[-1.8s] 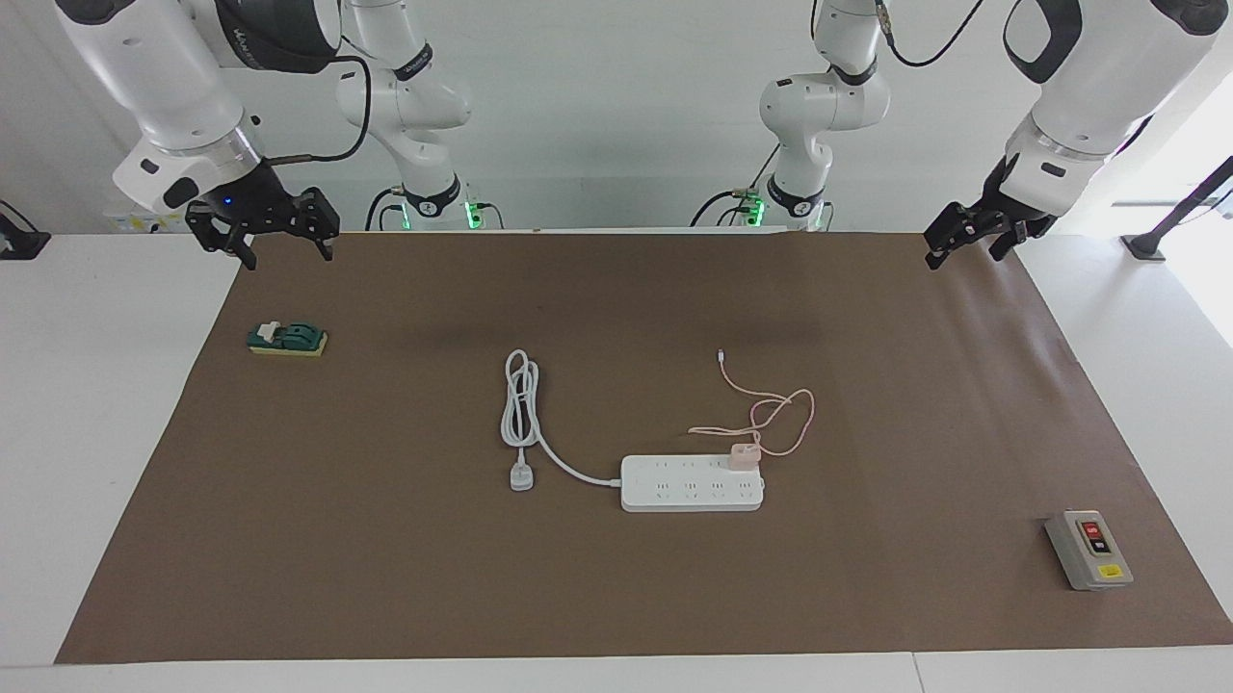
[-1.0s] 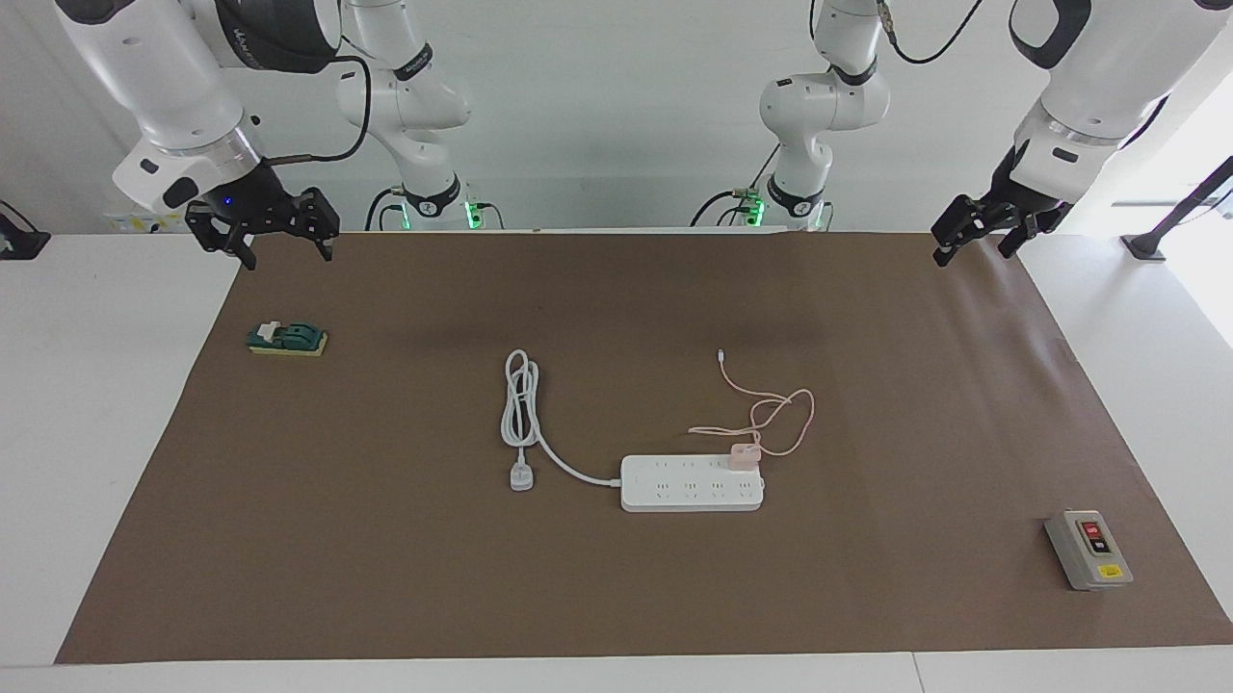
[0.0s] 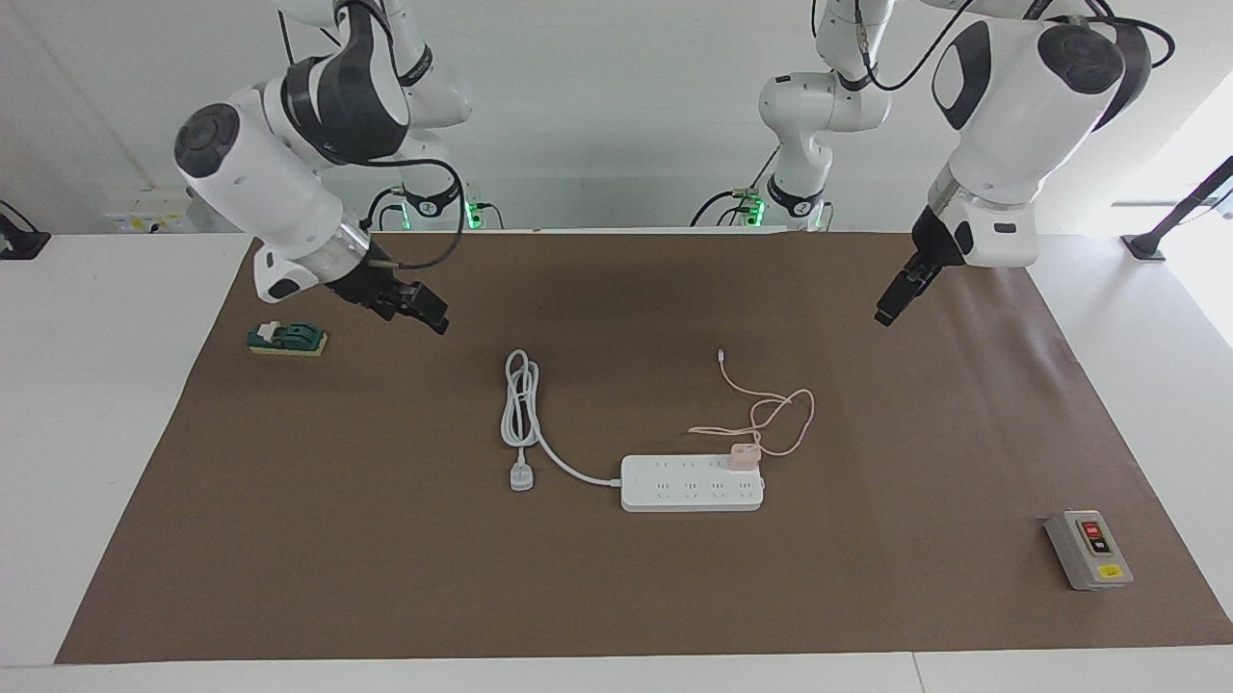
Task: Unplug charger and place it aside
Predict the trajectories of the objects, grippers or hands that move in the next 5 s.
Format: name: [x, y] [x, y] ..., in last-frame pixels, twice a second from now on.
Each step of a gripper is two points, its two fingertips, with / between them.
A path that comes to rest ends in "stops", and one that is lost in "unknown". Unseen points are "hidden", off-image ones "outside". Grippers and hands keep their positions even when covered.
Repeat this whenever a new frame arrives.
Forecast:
robot's left gripper: [886, 320]/[918, 283] [828, 393]/[833, 343] [797, 442]/[789, 390] [773, 461]/[764, 411] [756, 478]/[749, 427] [751, 489]/[744, 438] [757, 487]/[750, 435] [755, 486]/[749, 435] [755, 484]/[749, 439] [752, 470]/[749, 453] [753, 468]/[751, 450]
robot's right gripper: [394, 316]/[443, 328] [526, 350]/[553, 384] [617, 400]/[629, 450] [643, 433]/[651, 487] [652, 446]/[663, 499] [650, 450]/[664, 501] [643, 455]/[658, 504] stops

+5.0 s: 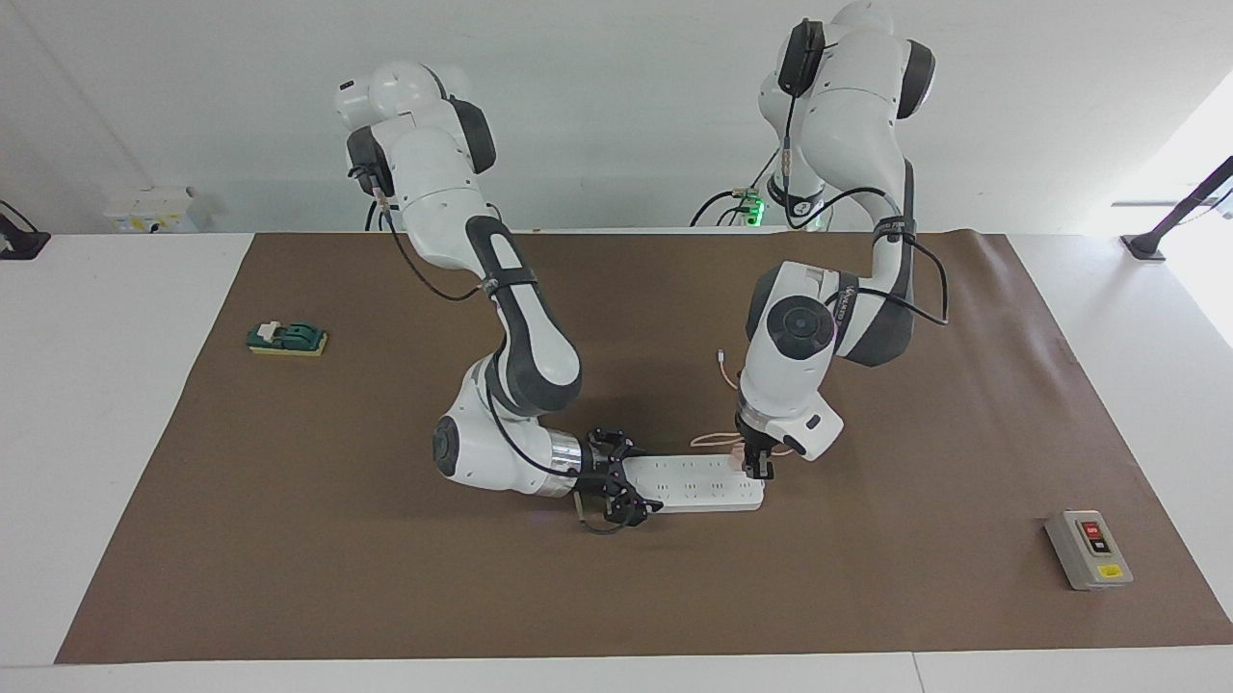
pink charger with cable: [746, 454] [776, 411] [807, 370] [818, 345] [831, 330] [868, 343] [882, 348] stops
robot's left gripper: [753, 468]/[750, 451] [783, 425]/[783, 407] [805, 383]/[817, 370] [832, 339]/[849, 332] [826, 336]/[842, 331] [877, 336]/[908, 328] [928, 322]/[976, 308] [988, 267]/[1043, 251] [953, 251]/[1013, 243] [908, 258]/[969, 251] [914, 257]/[978, 256]
robot's right gripper: [642, 458]/[657, 505] [642, 458]/[657, 505] [642, 458]/[657, 506] [634, 456]/[650, 505] [597, 438]/[612, 488] [517, 361]/[543, 405] [403, 323]/[448, 348] [272, 317]/[340, 313] [240, 254]/[312, 249] [230, 246]/[302, 243] [230, 247]/[302, 243]

